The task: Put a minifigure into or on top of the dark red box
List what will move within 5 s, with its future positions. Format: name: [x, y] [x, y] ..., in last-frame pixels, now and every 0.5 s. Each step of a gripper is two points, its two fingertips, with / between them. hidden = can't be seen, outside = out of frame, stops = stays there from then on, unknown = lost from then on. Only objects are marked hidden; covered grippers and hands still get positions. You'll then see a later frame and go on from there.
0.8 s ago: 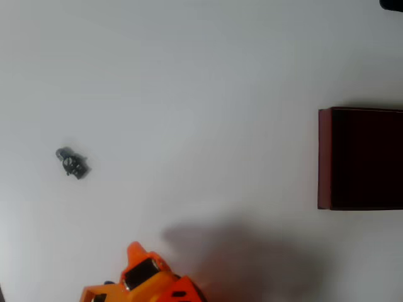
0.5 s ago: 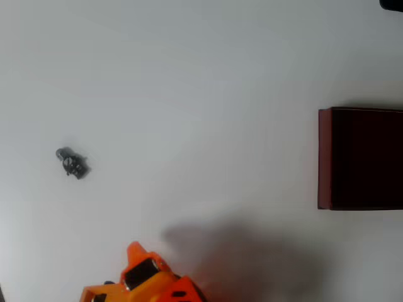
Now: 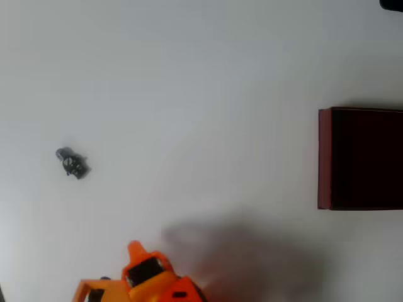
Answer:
dark grey minifigure: [72, 163] [72, 163] [72, 163] [72, 163] [72, 163] [72, 163] [71, 163] [71, 163] [70, 162] [67, 162] [64, 161]
gripper: [134, 245]/[134, 245] [125, 234]/[133, 221] [78, 218]/[97, 203] [68, 185]/[84, 167] [77, 184]/[92, 167] [76, 184]/[92, 167] [73, 184]/[88, 168] [71, 184]/[86, 168] [71, 183]/[82, 172] [72, 182]/[74, 181] [61, 187]/[80, 178]

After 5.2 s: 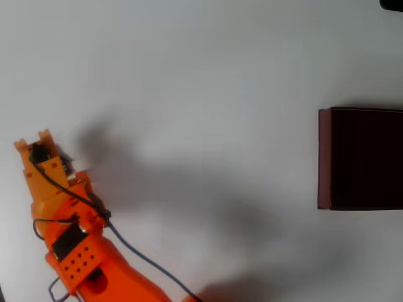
dark grey minifigure: [62, 161] [56, 157] [55, 155] [54, 155] [53, 157] [136, 181] [243, 206] hidden hidden [383, 181] [383, 181]
gripper: [53, 188]/[73, 180] [49, 178]/[67, 167] [51, 172]/[69, 159] [50, 170]/[63, 161] [50, 170]/[55, 167] [103, 175]/[108, 169] [278, 208]/[286, 207] [367, 190]/[375, 190] [357, 183]/[377, 179] [202, 200]/[203, 199] [137, 246]/[137, 246]

